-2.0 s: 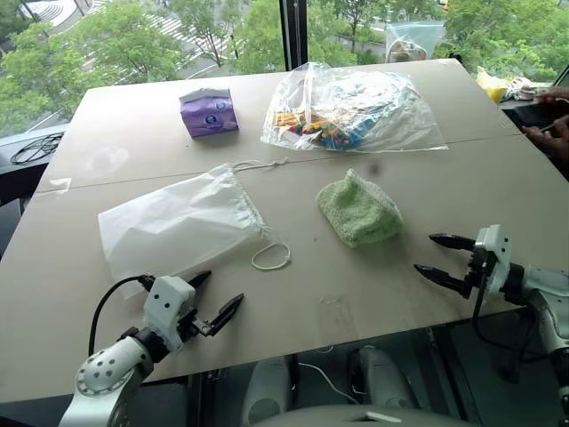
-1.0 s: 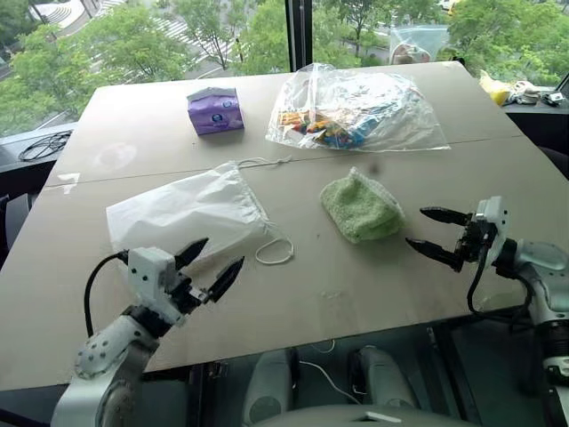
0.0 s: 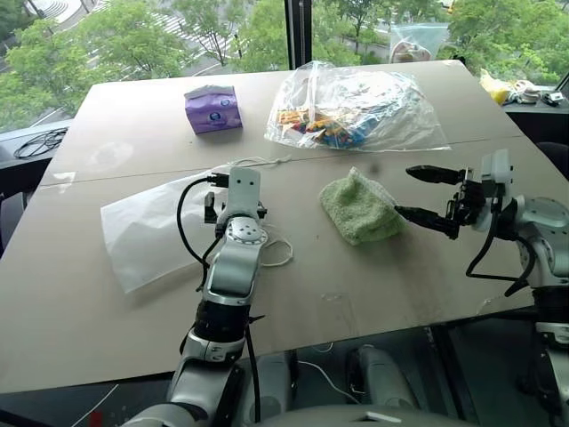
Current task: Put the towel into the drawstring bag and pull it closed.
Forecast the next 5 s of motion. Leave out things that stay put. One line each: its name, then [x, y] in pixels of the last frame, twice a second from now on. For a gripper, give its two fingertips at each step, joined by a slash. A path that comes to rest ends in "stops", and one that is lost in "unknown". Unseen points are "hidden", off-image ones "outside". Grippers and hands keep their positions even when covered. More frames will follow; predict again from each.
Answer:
white drawstring bag: [178, 226] [167, 230] [142, 235] [129, 230] [149, 213] [170, 195] [187, 188] [206, 186] [229, 185] [223, 166] [242, 149]
green towel: [360, 210] [360, 210] [360, 210] [360, 209] [362, 203] [364, 198] [355, 194] [334, 184] [321, 180] [314, 148] [288, 151]
left gripper: [216, 197]/[254, 203] [202, 216]/[238, 225] [166, 247]/[201, 254] [144, 258]/[175, 264] [155, 239]/[176, 242] [166, 219]/[176, 220] [183, 209]/[188, 209] [202, 198]/[206, 199] [219, 188]/[223, 189] [206, 165]/[212, 168] [231, 138]/[237, 141]
right gripper: [405, 170]/[394, 207] [406, 177]/[395, 214] [391, 191]/[384, 229] [372, 202]/[370, 243] [375, 198]/[370, 227] [378, 194]/[371, 212] [370, 198]/[364, 207] [347, 190]/[343, 196] [328, 187]/[325, 190] [331, 159]/[327, 162] [297, 161]/[293, 164]

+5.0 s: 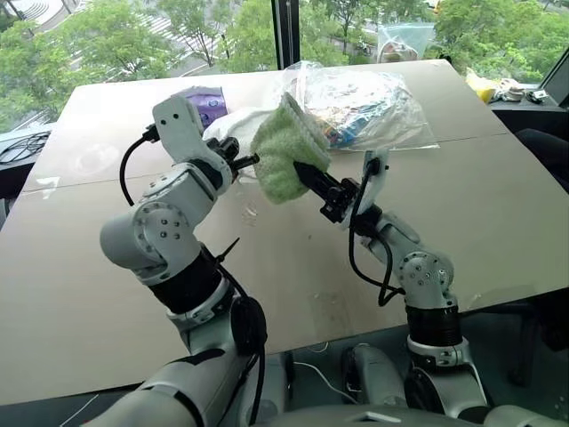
white drawstring bag: [242, 149] [245, 151] [233, 141] [220, 132] [227, 128] [244, 146] [273, 140] [266, 141] [274, 147] [274, 148] [271, 154]
green towel: [288, 151] [271, 174] [270, 173] [269, 171] [267, 149] [269, 148] [283, 144] [278, 140] [274, 144] [274, 146] [274, 158]
left gripper: [231, 138]/[237, 141] [240, 139]/[246, 142] [261, 144]/[265, 149] [282, 149]/[284, 155] [288, 160]/[291, 165] [290, 166]/[292, 171] [286, 153]/[288, 158] [260, 107]/[264, 112] [256, 104]/[260, 110] [256, 105]/[260, 110] [233, 106]/[252, 114]
right gripper: [297, 161]/[293, 164] [275, 184]/[272, 188] [272, 180]/[270, 184] [270, 175]/[268, 180] [277, 158]/[275, 163] [278, 160]/[276, 165] [294, 140]/[291, 147] [294, 140]/[289, 147] [334, 173]/[320, 183] [330, 181]/[313, 192] [329, 173]/[320, 179]

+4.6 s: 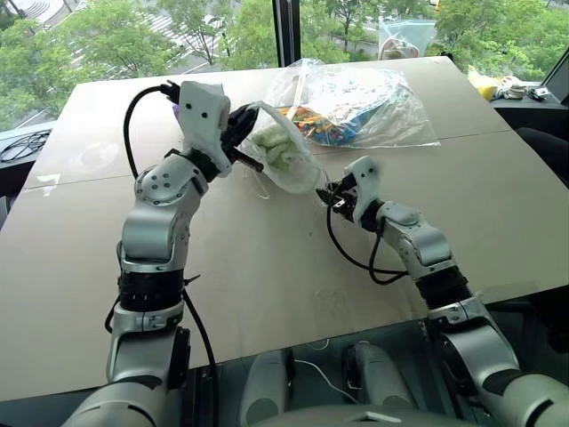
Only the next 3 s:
white drawstring bag: [274, 148] [270, 155] [267, 163] [263, 167] [262, 166] [264, 158] [278, 128]
green towel: [274, 146] [274, 161] [274, 175] [273, 185] [272, 185] [272, 175] [277, 132]
left gripper: [255, 105]/[260, 110] [228, 106]/[250, 115] [201, 107]/[240, 119] [199, 146]/[227, 156] [213, 173]/[228, 179] [200, 184]/[204, 187] [84, 144]/[90, 144]
right gripper: [328, 182]/[316, 189] [329, 170]/[321, 176] [331, 158]/[327, 163] [332, 159]/[328, 164] [333, 161]/[329, 165] [343, 152]/[340, 156] [395, 108]/[391, 110]

